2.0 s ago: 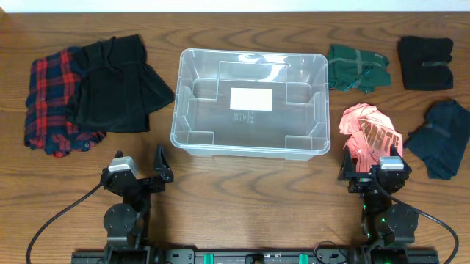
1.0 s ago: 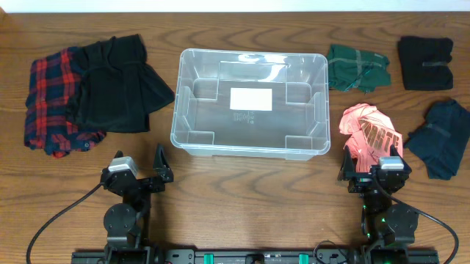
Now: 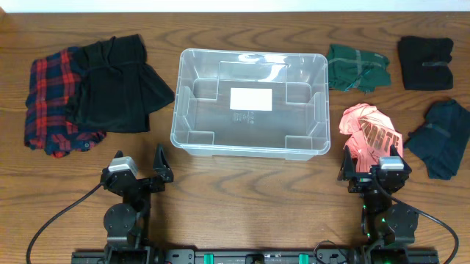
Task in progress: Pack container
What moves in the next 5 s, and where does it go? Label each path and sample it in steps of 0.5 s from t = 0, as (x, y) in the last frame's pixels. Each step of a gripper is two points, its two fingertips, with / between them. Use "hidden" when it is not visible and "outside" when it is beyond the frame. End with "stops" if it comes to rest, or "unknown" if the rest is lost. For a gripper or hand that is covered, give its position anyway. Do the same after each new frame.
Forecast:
large black garment: (117, 86) (117, 86) (117, 86) (117, 86) (117, 86) (117, 86) (117, 86) (117, 86) (117, 86) (117, 86) (120, 74)
robot's left gripper: (122, 145)/(161, 142) (122, 145)/(161, 142) (129, 144)/(167, 143) (120, 105)/(162, 101) (110, 59)/(155, 56) (105, 72)/(142, 60) (112, 63)/(146, 54) (125, 69)/(157, 63) (122, 76)/(153, 70) (134, 74)/(136, 74) (126, 62)/(128, 62)

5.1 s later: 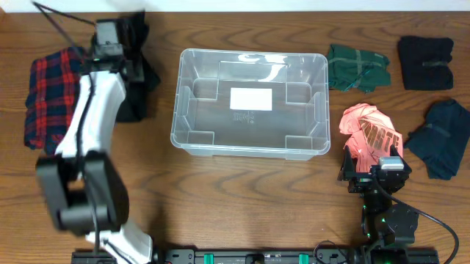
large black garment: (121, 71) (125, 55) (224, 67) (246, 88) (246, 96) (248, 109) stops
robot's left gripper: (120, 50)/(122, 50) (111, 24)/(113, 24) (212, 52)/(214, 55) (249, 76)/(250, 79) (255, 78)/(255, 80) (256, 64)/(261, 92) (224, 35)/(246, 71) (86, 26)/(130, 42) (53, 64)/(92, 71) (53, 68)/(89, 76) (59, 78)/(94, 82)

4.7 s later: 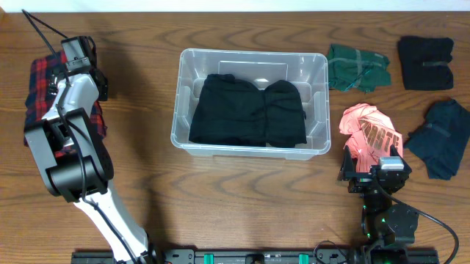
red and navy plaid garment: (63, 103) (63, 103) (74, 84) (85, 64) (122, 52) (177, 45) (219, 61) (254, 93) (260, 96) (258, 96) (253, 104)
robot's left gripper: (55, 71)/(91, 78) (59, 79)/(94, 83) (76, 85)/(78, 86) (63, 71)/(64, 71) (130, 20)/(131, 21) (186, 10)/(187, 11) (257, 52)/(257, 53) (262, 75)/(262, 76) (270, 74)/(270, 76) (263, 70)/(262, 71) (280, 89)/(274, 111)

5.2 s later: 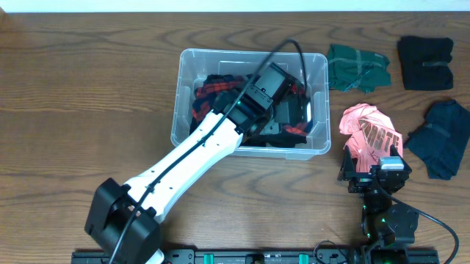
robot's left gripper: (282, 91)/(283, 114) (261, 91)/(262, 91) (258, 116)/(258, 117) (253, 121)/(254, 121) (229, 92)/(244, 96) (124, 84)/(165, 78) (108, 100)/(141, 87) (113, 109)/(144, 95) stops
robot's right gripper: (348, 147)/(390, 146) (348, 147)/(390, 146) (348, 147)/(390, 146) (348, 147)/(390, 146) (348, 147)/(390, 146) (348, 147)/(390, 146) (354, 140)/(396, 140) (373, 104)/(414, 114) (374, 110)/(409, 126) (391, 142)/(417, 167) (378, 158)/(399, 182)

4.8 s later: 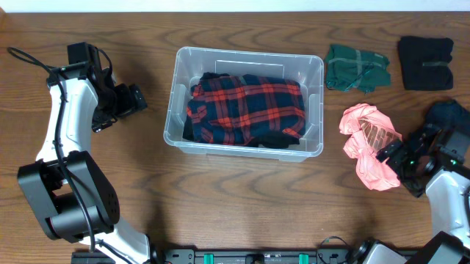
pink printed shirt: (372, 144) (371, 143) (370, 141) (380, 120) (333, 73) (254, 49) (205, 64) (205, 68) (211, 66) stops
robot's right gripper: (382, 152)/(406, 176) (378, 162)/(394, 180) (383, 165)/(384, 166) (389, 135)/(390, 136) (375, 61)/(376, 61) (268, 57)/(269, 56) (227, 70)/(227, 69) (234, 70)/(234, 69) (232, 80)/(252, 56) (214, 62)/(233, 33) (207, 52)/(238, 25)

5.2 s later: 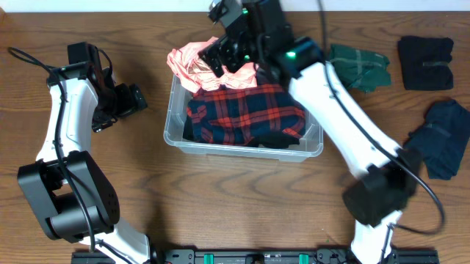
pink printed shirt: (211, 66) (211, 68) (217, 76) stops
folded green garment: (358, 68) (358, 68) (358, 68) (358, 68) (358, 68) (358, 68) (356, 68) (350, 69) (344, 70) (367, 36) (305, 64)
robot's right gripper: (199, 55)/(228, 31) (198, 77)/(225, 59) (202, 91)/(228, 75) (208, 67)/(237, 53) (326, 16)/(363, 19) (373, 53)/(400, 67) (367, 66)/(390, 83) (357, 67)/(365, 73) (360, 73)/(360, 73) (385, 31)/(386, 32) (320, 58)/(322, 58)

